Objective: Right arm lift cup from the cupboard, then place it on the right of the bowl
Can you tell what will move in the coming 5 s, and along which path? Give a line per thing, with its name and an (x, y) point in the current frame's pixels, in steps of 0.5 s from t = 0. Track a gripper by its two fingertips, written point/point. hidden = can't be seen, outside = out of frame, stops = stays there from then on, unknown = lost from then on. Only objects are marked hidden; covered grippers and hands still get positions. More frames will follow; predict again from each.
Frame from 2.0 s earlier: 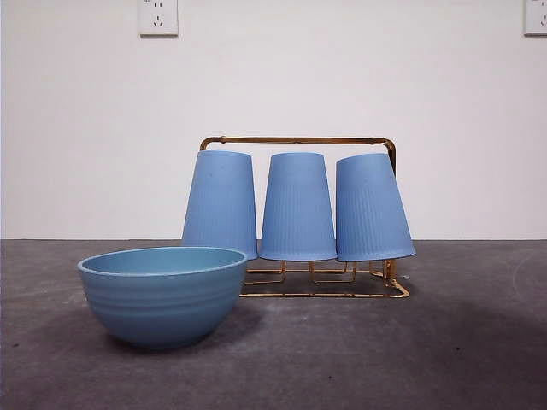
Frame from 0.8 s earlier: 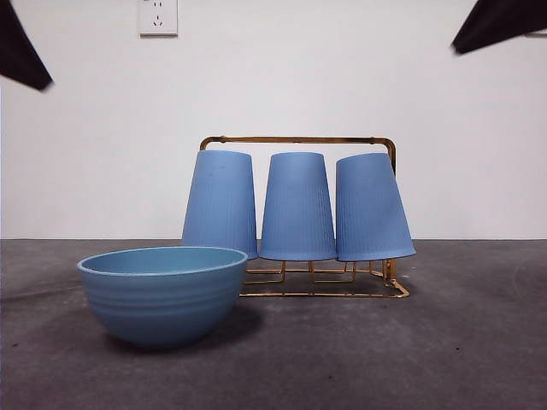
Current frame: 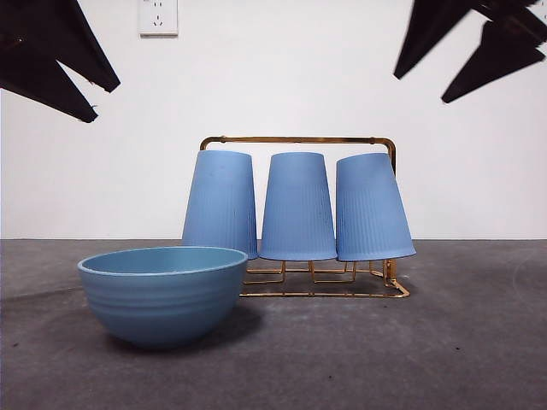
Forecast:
blue ribbed cup: (373, 209) (373, 209) (373, 209) (373, 209) (373, 209) (375, 146) (362, 17) (427, 11) (324, 124) (296, 151) (271, 125)
left gripper: (115, 87)/(92, 119) (116, 87)/(92, 119) (116, 87)/(92, 119) (116, 87)/(92, 119) (116, 87)/(92, 119) (116, 87)/(92, 119) (116, 87)/(92, 119) (116, 87)/(92, 119) (118, 79)/(92, 119) (142, 3)/(129, 84) (189, 34)/(168, 124)
right gripper: (397, 76)/(444, 100) (351, 87)/(404, 106) (341, 138)/(397, 145) (338, 155)/(391, 159) (343, 165)/(388, 165) (351, 102)/(396, 101) outside outside (359, 35)/(402, 112) (343, 78)/(370, 155) (322, 61)/(339, 139)

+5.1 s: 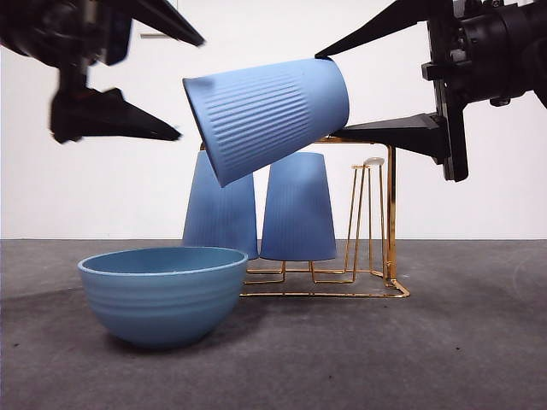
blue ribbed cup: (264, 117) (256, 116) (250, 127) (261, 155) (307, 183) (320, 222) (290, 262) (300, 273) (324, 278) stops
left gripper: (203, 43)/(179, 136) (229, 53)/(210, 115) (225, 80)/(217, 89) (243, 92)/(234, 99) (296, 120)/(288, 122) (316, 172)/(312, 166) (280, 217)/(281, 208) (285, 222)/(285, 210) (295, 125)/(289, 129) (216, 0)/(203, 31) (139, 2)/(126, 28)
right gripper: (316, 56)/(330, 134) (311, 55)/(325, 136) (311, 65)/(330, 153) (339, 105)/(367, 190) (409, 151)/(437, 207) (446, 155)/(471, 199) (450, 162)/(477, 205) (451, 164)/(479, 208) (456, 166)/(484, 205) (455, 140)/(486, 172) (450, 106)/(480, 133)

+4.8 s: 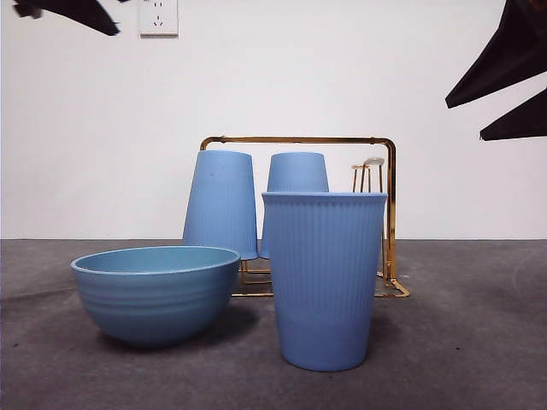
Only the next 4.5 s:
left gripper: (130, 0)/(116, 32) (149, 4)/(139, 24) (155, 0)/(148, 7) (72, 38)/(68, 44) outside outside outside outside outside outside
right gripper: (447, 104)/(480, 135) (453, 108)/(479, 131) (464, 115)/(467, 123) (464, 115)/(467, 123) (464, 115)/(467, 123) (463, 114)/(466, 122) outside outside outside outside

